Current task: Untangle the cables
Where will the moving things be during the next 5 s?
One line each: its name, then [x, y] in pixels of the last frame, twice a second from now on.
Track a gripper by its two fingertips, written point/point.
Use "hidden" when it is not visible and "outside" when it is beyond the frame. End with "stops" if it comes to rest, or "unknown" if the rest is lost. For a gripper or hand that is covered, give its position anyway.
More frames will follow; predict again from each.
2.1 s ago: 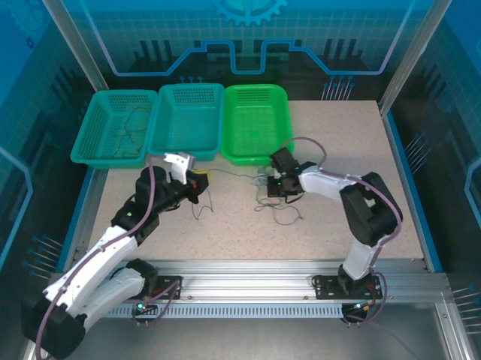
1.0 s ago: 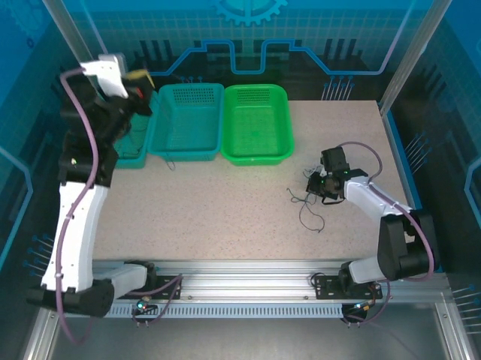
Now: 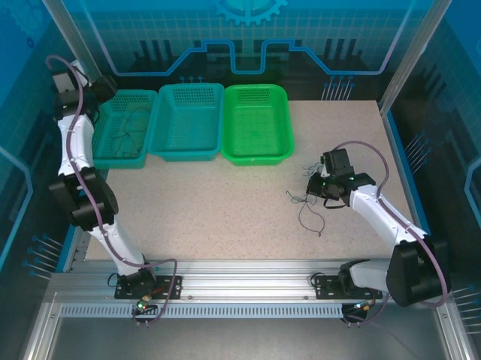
black cable: [308, 210] [301, 202] [294, 194] [289, 190] [291, 190] [293, 188] [284, 173] [283, 184] [282, 184] [274, 188] [257, 201]
white cable: [315, 171] [310, 165] [304, 160] [302, 157] [304, 156] [316, 159] [350, 164] [314, 142] [310, 142] [295, 155] [265, 186]
white cable: [314, 169] [309, 164] [305, 158] [302, 154] [306, 153] [322, 156] [353, 162] [319, 139] [314, 139] [299, 152] [267, 186]
white cable: [316, 169] [311, 163] [306, 156] [304, 153] [308, 153] [324, 155] [355, 161] [321, 138] [317, 138] [301, 151] [268, 186]
green cable: [312, 173] [307, 167] [303, 161] [300, 158] [303, 158] [316, 162] [342, 169] [305, 148] [301, 149] [289, 162] [264, 191]
green cable: [314, 191] [309, 194] [304, 198] [302, 200] [302, 200] [302, 199] [304, 199] [302, 195] [300, 195] [298, 194] [296, 192]
robot's left gripper: [94, 92]/[109, 84] [146, 92]/[162, 86] [246, 170]/[258, 177] [274, 193]/[284, 205] [285, 188]/[289, 194] [270, 182]/[270, 183] [214, 158]/[215, 158] [221, 186]/[233, 190] [268, 164]/[279, 180] [279, 166]/[279, 166] [267, 171]/[268, 171]
robot's right gripper: [311, 187]/[312, 187] [304, 177]/[304, 177] [297, 170]/[298, 170] [296, 167]/[296, 167] [296, 166]/[297, 166] [328, 166]/[329, 166] [346, 172]/[346, 172] [308, 151]/[309, 151] [303, 150]/[303, 150] [308, 152]/[309, 152] [325, 185]/[333, 192]

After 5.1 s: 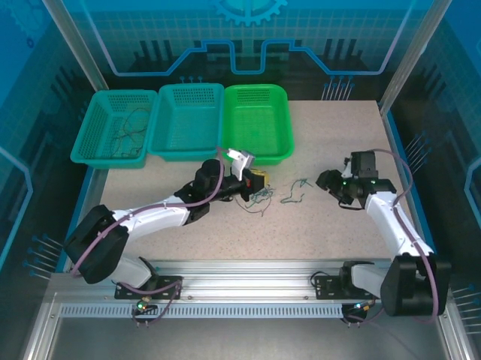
black cable: [254, 204] [258, 206] [256, 197] [183, 186] [160, 170] [138, 154] [124, 144] stops
white cable: [259, 192] [265, 196] [272, 198] [331, 187] [329, 179] [328, 171] [319, 165] [301, 162] [282, 158] [272, 156] [260, 154]
white cable: [260, 193] [266, 196] [272, 200] [331, 189] [329, 185] [327, 181] [319, 177] [302, 173] [285, 168] [276, 164] [277, 180]
white cable: [262, 193] [267, 196] [274, 200] [331, 189] [330, 186] [329, 182] [321, 178] [303, 174] [286, 169] [278, 164] [279, 180]
green cable: [259, 197] [265, 198] [269, 202] [320, 193] [318, 192] [316, 192] [310, 191] [298, 189] [287, 188] [280, 186] [280, 196]
green cable: [296, 192] [294, 195] [290, 197] [319, 193] [320, 194] [320, 195] [320, 196] [318, 196] [317, 197] stops
robot's left gripper: [268, 176]/[268, 176] [261, 182]/[262, 183] [246, 186]/[246, 186] [180, 159]/[180, 159] [164, 129]/[164, 129] [108, 50]/[109, 50] [95, 106]/[106, 98] [121, 101]/[138, 92] [228, 143]/[241, 146] [258, 160]/[262, 160] [239, 147]/[239, 147]
robot's right gripper: [319, 182]/[330, 190] [263, 188]/[280, 192] [272, 201]/[272, 201] [335, 186]/[336, 186] [331, 184]/[332, 185] [330, 181]/[330, 181] [329, 180]/[330, 181] [310, 170]/[311, 171] [286, 169]/[286, 169] [279, 170]/[279, 170] [315, 177]/[318, 178]

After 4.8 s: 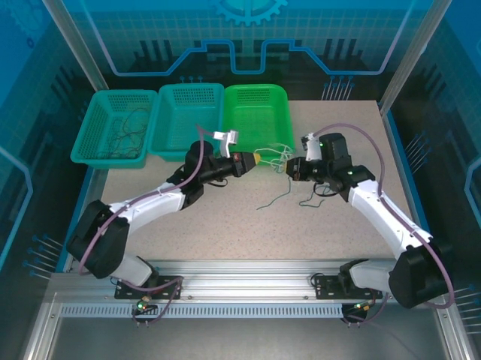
white cable: [274, 155] [240, 152] [230, 145] [204, 138] [183, 134] [182, 134] [182, 134] [182, 134] [182, 134] [182, 134] hidden
white cable: [280, 161] [272, 208] [272, 208] [272, 208] [272, 208] [272, 208] [272, 208] [272, 208] [270, 202] [256, 180] [237, 168]
white cable: [282, 161] [275, 208] [275, 208] [275, 208] [275, 208] [275, 208] [275, 208] [275, 208] [272, 203] [260, 183] [241, 171]
green cable: [280, 184] [280, 215] [280, 215] [280, 215] [280, 215] [280, 215] [280, 215] [280, 216] [276, 214] [258, 195] [241, 180]
green cable: [316, 197] [313, 196] [313, 198] [313, 198] [312, 198] [311, 198] [311, 198] [311, 198] [311, 198] hidden [285, 194]
robot's left gripper: [258, 156]/[258, 156] [225, 140]/[225, 140] [212, 126]/[212, 126] [175, 98]/[183, 96] [211, 111]/[219, 112] [260, 192]/[270, 196] [262, 201]/[268, 203] [263, 204]/[268, 205] [270, 193]/[270, 193] [264, 170]/[264, 170] [224, 151]/[224, 151]
robot's right gripper: [287, 167]/[288, 167] [328, 187]/[328, 187] [291, 180]/[301, 182] [293, 180]/[305, 181] [296, 181]/[310, 182] [296, 192]/[309, 194] [296, 196]/[309, 198] [296, 196]/[309, 198] [287, 191]/[300, 193] [281, 206]/[290, 206] [304, 200]/[314, 203]

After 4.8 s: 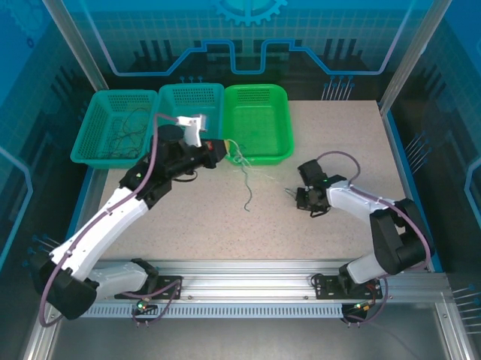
white cable: [242, 159] [228, 182] [232, 184] [262, 171] [293, 157] [314, 146] [296, 150] [262, 157] [242, 156] [179, 152] [158, 136]
white cable: [249, 164] [230, 182] [233, 183] [265, 169] [298, 154] [322, 142] [307, 143] [279, 148] [286, 148] [342, 148] [360, 147]
green cable: [243, 173] [238, 191] [236, 191] [269, 176] [301, 161] [323, 149] [296, 150] [271, 160] [285, 161] [339, 154] [355, 151]
green cable: [296, 195] [269, 193] [269, 193] stops
robot's left gripper: [228, 144]/[228, 144] [228, 171]/[228, 171] [233, 171]/[233, 171] [236, 166]/[236, 166] [162, 138]/[162, 138] [150, 159]/[151, 159] [227, 176]/[238, 187] [250, 155]/[261, 173] [229, 142]/[229, 143] [178, 143]/[179, 144] [147, 136]/[148, 135]
robot's right gripper: [302, 204]/[307, 205] [273, 194]/[286, 194] [241, 206]/[257, 197] [231, 200]/[241, 188] [260, 190]/[261, 190] [326, 180]/[327, 180] [294, 175]/[295, 175] [273, 188]/[273, 187] [296, 181]/[296, 180] [349, 187]/[350, 187] [345, 187]/[346, 188]

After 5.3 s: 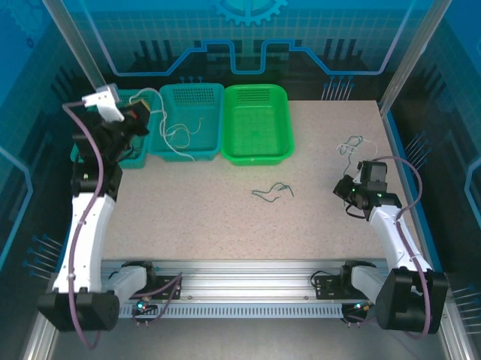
white cable: [162, 122] [166, 97] [181, 129] stops
white cable: [356, 146] [356, 144] [343, 143] [281, 143] [245, 160] [239, 167] [226, 157] [202, 143] [179, 129] [169, 106] [187, 117]
green cable: [350, 151] [349, 149] [335, 150] [274, 155] [245, 177] [237, 182] [253, 174] [280, 164] [307, 153] [314, 148] [310, 147]
robot's left gripper: [143, 101]/[143, 101] [160, 74]/[161, 73] [161, 99]/[176, 92] [222, 128]/[235, 144] [229, 144]/[241, 168] [240, 152]/[243, 158] [216, 145]/[216, 145] [165, 126]/[166, 126] [152, 124]/[153, 124] [153, 72]/[153, 72] [165, 93]/[170, 91]
robot's right gripper: [339, 187]/[340, 187] [339, 185]/[339, 185] [331, 183]/[332, 183] [281, 185]/[282, 184] [264, 199]/[264, 199] [260, 202]/[261, 202] [283, 180]/[284, 180] [338, 189]/[339, 190] [342, 187]/[343, 187] [320, 181]/[321, 181] [320, 183]/[321, 183]

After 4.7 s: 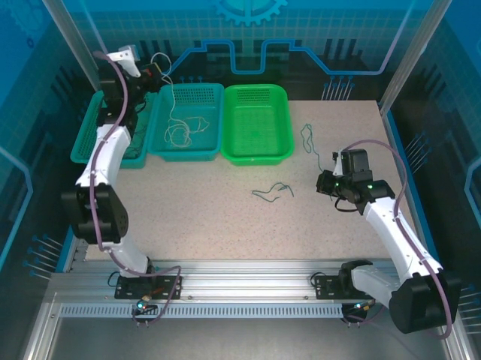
white cable: [169, 94] [198, 133] stops
green cable: [311, 148] [309, 147] [277, 128] [256, 116] [249, 131] [249, 135] stops
green cable: [273, 192] [273, 192] [273, 192] [273, 192] [273, 192] [273, 192] [273, 192] [275, 184] [269, 144] [265, 136] [262, 137]
robot's left gripper: [155, 66]/[155, 66] [164, 103]/[176, 98] [179, 100]/[197, 101] [218, 163]/[238, 176] [216, 166]/[236, 181] [233, 180]/[246, 202] [242, 196]/[250, 222] [240, 192]/[249, 219] [236, 180]/[249, 207] [211, 173]/[234, 189] [167, 171]/[195, 176]
robot's right gripper: [320, 182]/[321, 182] [318, 181]/[319, 181] [290, 164]/[291, 164] [267, 140]/[268, 140] [265, 131]/[272, 133] [295, 170]/[309, 172] [281, 185]/[291, 187] [286, 182]/[286, 182] [288, 143]/[289, 143] [262, 119]/[264, 120] [274, 126]/[289, 126]

